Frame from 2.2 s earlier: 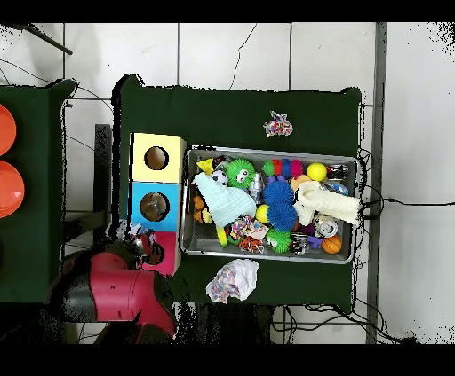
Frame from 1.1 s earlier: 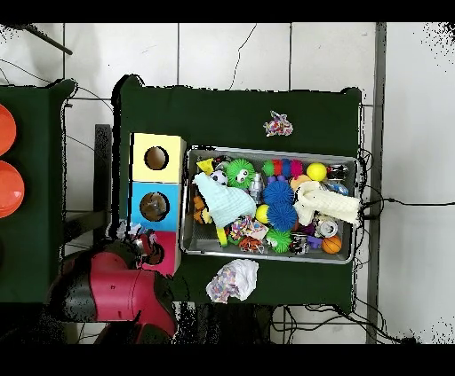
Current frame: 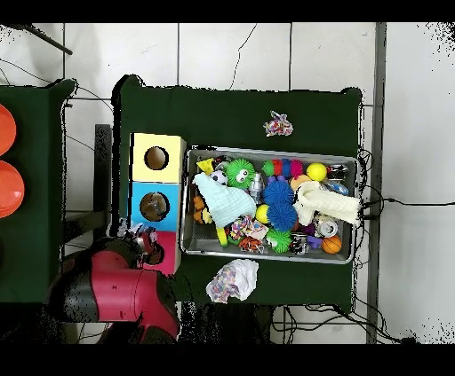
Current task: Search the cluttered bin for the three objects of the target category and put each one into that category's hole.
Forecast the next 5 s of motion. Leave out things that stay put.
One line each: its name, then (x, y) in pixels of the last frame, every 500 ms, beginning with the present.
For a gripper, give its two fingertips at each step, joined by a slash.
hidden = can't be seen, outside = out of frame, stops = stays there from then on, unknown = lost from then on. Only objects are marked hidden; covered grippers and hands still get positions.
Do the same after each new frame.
gripper: (138, 231)/(152, 226) (139, 230)/(153, 226) (137, 229)/(151, 225) (137, 229)/(151, 225) (138, 228)/(153, 224) (139, 229)/(153, 225) (134, 234)/(149, 229) (129, 232)/(144, 227) (128, 232)/(143, 227) (128, 226)/(143, 221) (129, 225)/(143, 220)

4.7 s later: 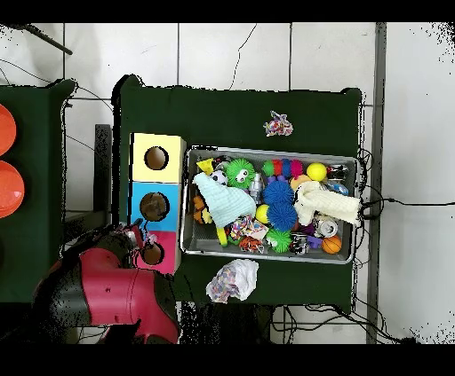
gripper: (127, 223)/(142, 218) (130, 228)/(145, 224) (132, 236)/(147, 232) (130, 236)/(145, 232) (122, 239)/(137, 234) (119, 240)/(134, 235) (121, 245)/(136, 240) (125, 251)/(140, 246) (129, 246)/(143, 242) (132, 242)/(146, 238) (137, 242)/(151, 238)

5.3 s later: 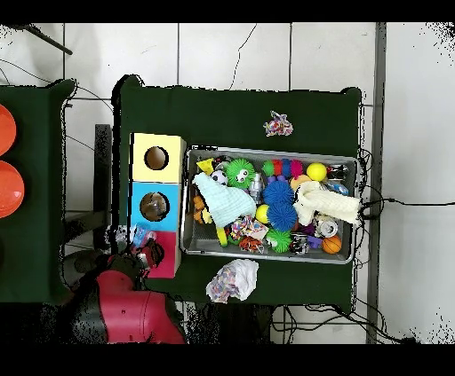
gripper: (138, 243)/(152, 238) (138, 243)/(152, 238) (138, 242)/(152, 238) (136, 241)/(150, 236) (134, 241)/(149, 237) (130, 244)/(144, 240) (126, 250)/(140, 245) (116, 262)/(130, 256) (112, 265)/(126, 260) (113, 265)/(127, 260) (117, 266)/(131, 261)

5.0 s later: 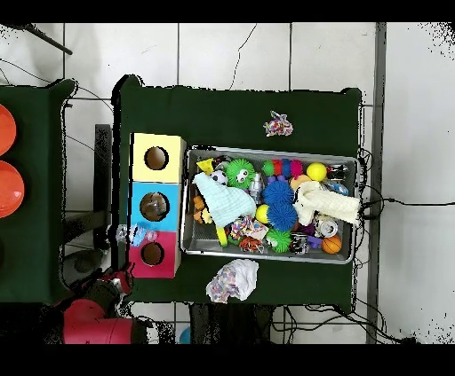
gripper: (116, 266)/(130, 261) (122, 268)/(135, 264) (126, 275)/(140, 271) (126, 278)/(139, 274) (126, 282)/(139, 277) (117, 286)/(130, 281) (110, 289)/(123, 285) (107, 286)/(120, 283) (103, 284)/(117, 281) (107, 280)/(121, 278) (111, 273)/(125, 271)

